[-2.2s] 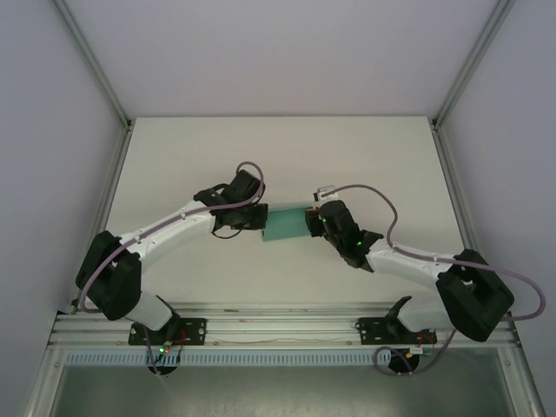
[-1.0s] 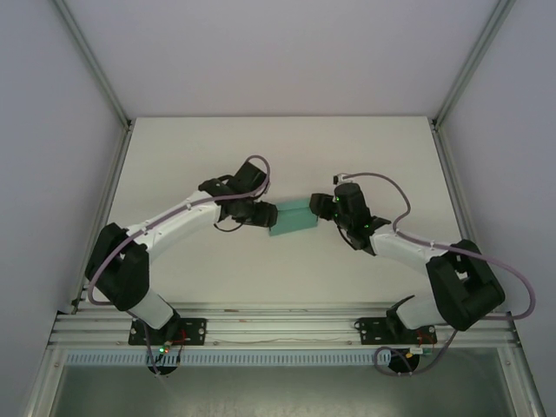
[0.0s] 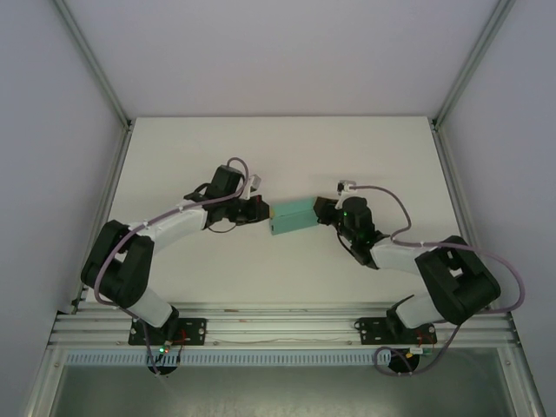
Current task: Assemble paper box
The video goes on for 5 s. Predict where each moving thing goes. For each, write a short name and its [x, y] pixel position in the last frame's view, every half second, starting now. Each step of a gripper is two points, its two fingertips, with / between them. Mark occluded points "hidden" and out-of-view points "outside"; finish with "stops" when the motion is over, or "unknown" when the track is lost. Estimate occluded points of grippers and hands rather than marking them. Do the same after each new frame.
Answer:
teal paper box: [294, 215] [295, 212] [295, 211] [295, 211] [295, 206] [295, 199] [295, 192] stops
left gripper: [271, 209]/[269, 215] [275, 201]/[272, 207] [271, 177]/[268, 183] [227, 175]/[224, 181] [212, 178]/[210, 183] [207, 179]/[205, 185] [203, 181]/[200, 187] [184, 185]/[195, 187] [161, 189]/[191, 185] [143, 194]/[187, 185] [141, 197]/[186, 186]
right gripper: [314, 205]/[317, 212] [308, 201]/[312, 208] [295, 188]/[298, 194] [299, 214]/[300, 210] [298, 219]/[300, 212] [296, 216]/[297, 210] [293, 213]/[295, 207] [315, 210]/[331, 208] [343, 208]/[378, 210] [366, 204]/[415, 211] [373, 194]/[420, 208]

